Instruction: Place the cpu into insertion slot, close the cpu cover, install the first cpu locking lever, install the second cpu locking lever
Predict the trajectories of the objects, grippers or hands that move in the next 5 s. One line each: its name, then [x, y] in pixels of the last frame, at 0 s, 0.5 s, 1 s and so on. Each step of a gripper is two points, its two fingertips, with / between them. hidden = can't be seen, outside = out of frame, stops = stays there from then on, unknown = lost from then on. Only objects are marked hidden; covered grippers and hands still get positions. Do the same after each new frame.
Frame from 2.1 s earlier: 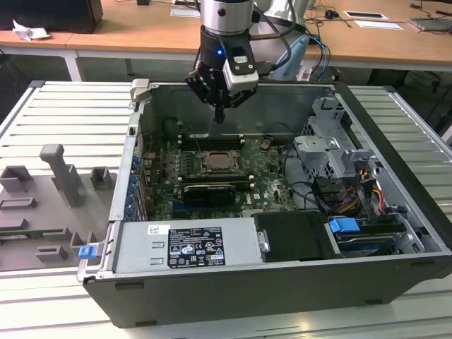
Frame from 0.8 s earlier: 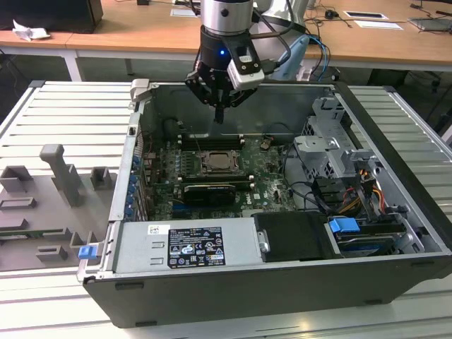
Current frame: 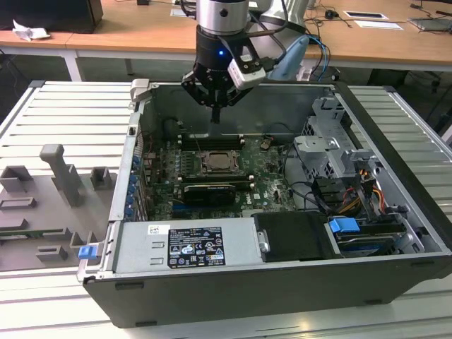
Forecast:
gripper: [216, 124]/[216, 124] [213, 124]/[213, 124] [208, 125]/[208, 125] [204, 125]/[204, 125] [202, 125]/[202, 125] [200, 126]/[200, 126] [198, 127]/[198, 127] [196, 128]/[196, 128] [195, 128]/[195, 128] [193, 128]/[192, 128] [191, 128]/[191, 128]

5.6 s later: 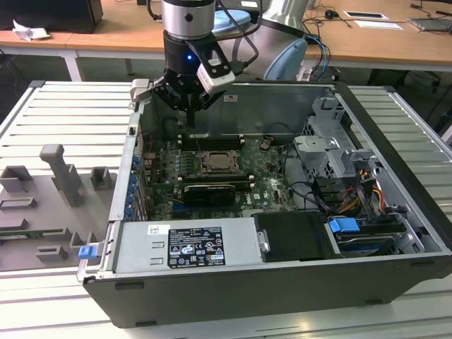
gripper: [191, 129]/[190, 129] [190, 129]/[190, 129] [190, 129]/[190, 129] [190, 129]/[189, 129] [187, 129]/[187, 129] [183, 130]/[182, 130] [182, 132]/[182, 132] [182, 132]/[182, 132] [182, 133]/[182, 133] [183, 135]/[182, 135] [183, 136]/[183, 136]

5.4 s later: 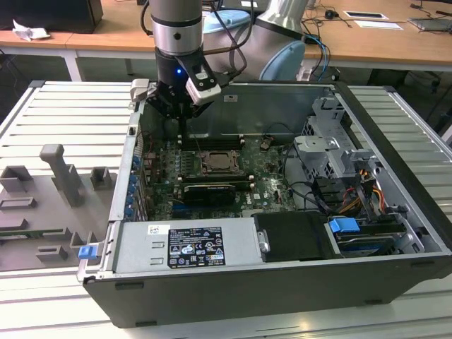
metal CPU locking lever: [198, 144] [198, 144] [200, 143] [210, 145] [215, 145] [215, 145] [215, 145] [215, 145] [216, 148] stops
gripper: [183, 136]/[183, 136] [186, 136]/[185, 136] [194, 135]/[194, 135] [207, 136]/[207, 136] [217, 136]/[217, 136] [217, 137]/[217, 137] [218, 141]/[218, 141] [219, 142]/[219, 142] [222, 145]/[221, 145] [223, 147]/[222, 147] [224, 149]/[224, 149]

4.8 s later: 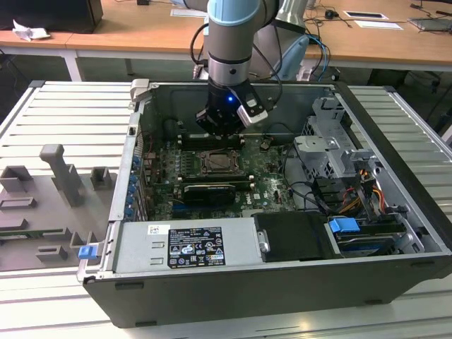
gripper: [224, 148]/[223, 148] [224, 150]/[224, 150] [224, 150]/[224, 150] [224, 150]/[224, 150] [224, 151]/[224, 151] [224, 149]/[224, 149] [224, 141]/[224, 141] [219, 139]/[218, 139] [217, 138]/[217, 138] [217, 139]/[217, 139] [217, 143]/[217, 143]

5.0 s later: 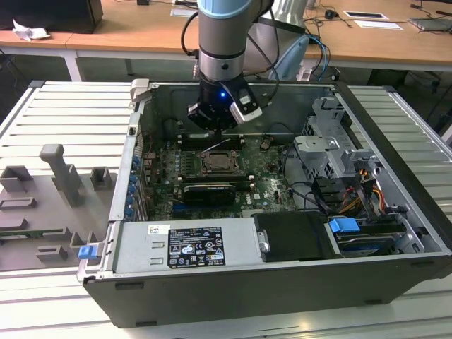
gripper: [217, 143]/[217, 143] [219, 143]/[219, 144] [222, 145]/[221, 145] [224, 148]/[224, 148] [225, 149]/[224, 149] [225, 150]/[224, 150] [225, 150]/[224, 150] [225, 151]/[224, 151] [225, 151]/[224, 151] [225, 149]/[225, 149] [225, 147]/[225, 147]

